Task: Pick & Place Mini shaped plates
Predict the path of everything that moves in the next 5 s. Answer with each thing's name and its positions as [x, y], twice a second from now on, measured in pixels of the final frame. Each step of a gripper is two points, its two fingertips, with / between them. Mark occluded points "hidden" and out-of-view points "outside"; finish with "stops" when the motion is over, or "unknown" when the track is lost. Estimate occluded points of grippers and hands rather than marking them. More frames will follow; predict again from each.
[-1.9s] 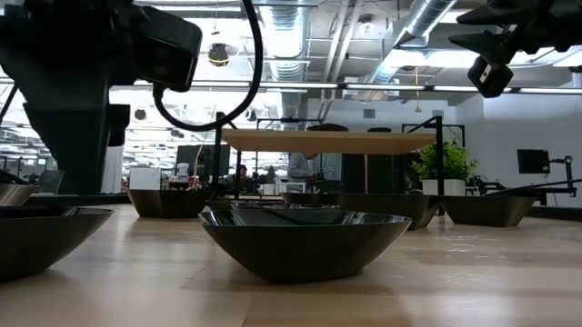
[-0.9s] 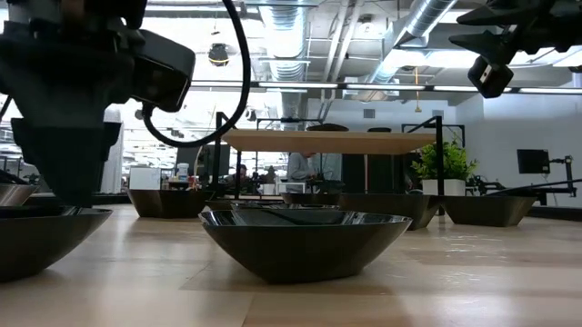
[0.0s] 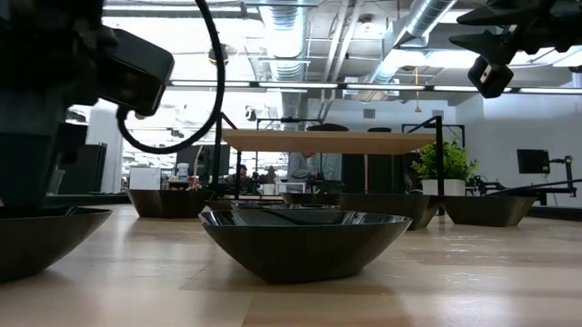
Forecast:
black square mini bowl: [16, 242] [16, 242] [6, 242] [7, 242] [73, 83] [184, 9] [267, 22] [291, 62] [291, 60] stops
robot's left gripper: [23, 217]/[18, 201] [13, 225]/[6, 211] [22, 219]/[21, 215] [26, 215]/[26, 215] [98, 116]/[99, 116] [184, 49]/[184, 49] [259, 50]/[259, 50] [274, 64]/[274, 64] [275, 67]/[275, 67] [275, 53]/[275, 53] [273, 53]/[273, 53]
robot's right gripper: [456, 24]/[450, 40] [456, 24]/[450, 40] [456, 24]/[450, 40] [456, 24]/[450, 40] [456, 24]/[450, 40] [455, 17]/[448, 33] outside/[428, 7] outside [339, 20]/[344, 27] [312, 28]/[318, 32] [313, 30]/[319, 33]

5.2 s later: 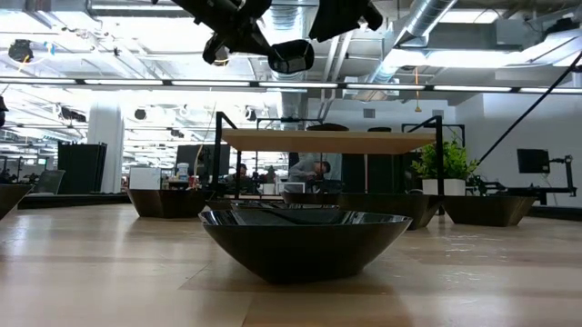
black square mini bowl: [292, 56] [293, 56] [294, 55] [294, 55] [294, 56] [299, 62] [314, 81] [317, 93] [322, 112] [329, 119] [327, 121]
robot's left gripper: [272, 53]/[272, 53] [272, 52]/[272, 52] [272, 51]/[273, 51] [273, 51]/[273, 51] [272, 50]/[275, 47] [257, 32]/[263, 27] [244, 35]/[251, 30] [241, 35]/[247, 32] [238, 23]/[243, 19] [221, 22]/[224, 16] [216, 39]/[215, 32]
robot's right gripper: [311, 37]/[317, 40] [308, 49]/[315, 51] [310, 49]/[312, 50] [310, 49]/[310, 49] [310, 50]/[310, 50] [312, 52]/[312, 52] [335, 82]/[335, 82] [335, 90]/[335, 90] [342, 111]/[342, 111] [347, 115]/[347, 115] [344, 121]/[344, 121]

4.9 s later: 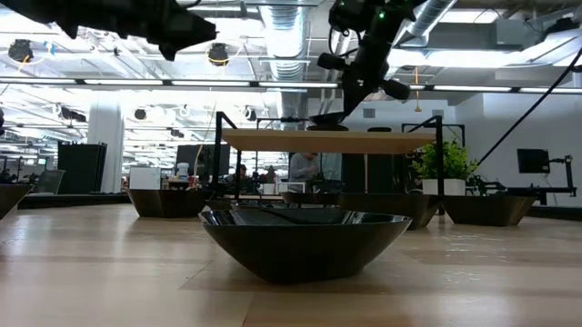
black square mini bowl: [327, 119] [326, 130] [325, 130] [324, 130] [323, 130] [323, 130] [323, 130] hidden hidden hidden hidden
robot's right gripper: [346, 116]/[346, 116] [343, 129]/[343, 129] [339, 127]/[343, 128] [335, 118]/[340, 120] [333, 104]/[339, 108] [354, 62]/[358, 68] [341, 104]/[343, 109] [309, 153]/[311, 158] [301, 181]/[302, 185] [313, 202]/[314, 205] [307, 200]/[308, 203]

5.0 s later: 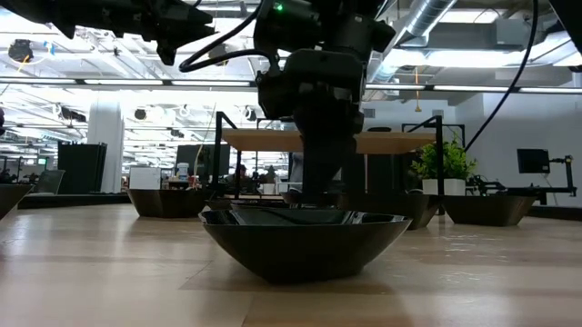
black faceted mini bowl: [285, 222] [285, 222] [285, 222] [282, 223] [289, 222] [298, 222] [303, 221] [301, 210] [294, 168] [287, 104] [293, 71]
robot's right gripper: [307, 200]/[308, 203] [305, 200]/[307, 203] [301, 199]/[303, 201] [307, 212]/[310, 215] [304, 211]/[307, 213] [305, 212]/[305, 212] [305, 212]/[305, 212] [299, 188]/[299, 188] [299, 179]/[299, 179] [295, 107]/[295, 107] [302, 68]/[302, 68]

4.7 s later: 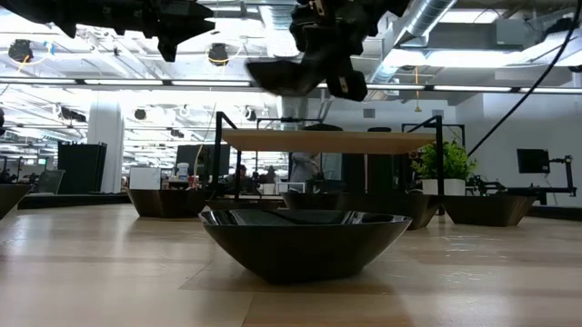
black faceted mini bowl: [284, 78] [300, 66] [315, 56] [324, 57] [322, 78] [319, 103] [318, 115] [320, 119] [320, 121] [320, 124] [320, 128]
robot's right gripper: [297, 86]/[297, 86] [308, 64]/[308, 64] [327, 62]/[327, 62] [336, 61]/[336, 61] [331, 83]/[331, 83] [331, 97]/[331, 97] [331, 115]/[331, 115] [332, 116]/[332, 116] [332, 116]/[332, 116] [330, 123]/[330, 123] [331, 123]/[331, 123]

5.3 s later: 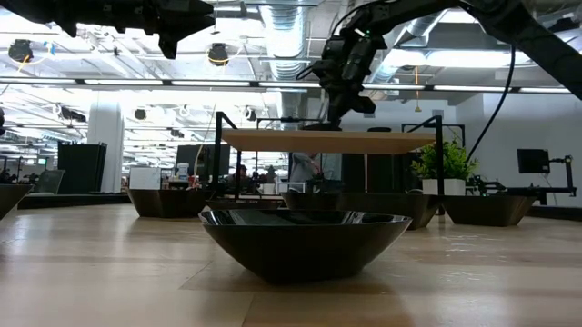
robot's left gripper: [215, 21]/[213, 11] [215, 21]/[213, 11] [215, 21]/[213, 10] [214, 17]/[211, 5] [214, 15]/[210, 2] outside [274, 58]/[280, 43] [259, 102]/[272, 85] [246, 143]/[267, 131] [213, 172]/[234, 164] [216, 201]/[236, 193]
robot's right gripper: [330, 122]/[332, 124] [338, 111]/[342, 115] outside/[368, 5] outside/[373, 4] [405, 1]/[402, 10] outside/[437, 5] outside/[447, 2] [456, 2]/[450, 13] [459, 1]/[452, 11] [459, 1]/[452, 11] outside/[458, 6]

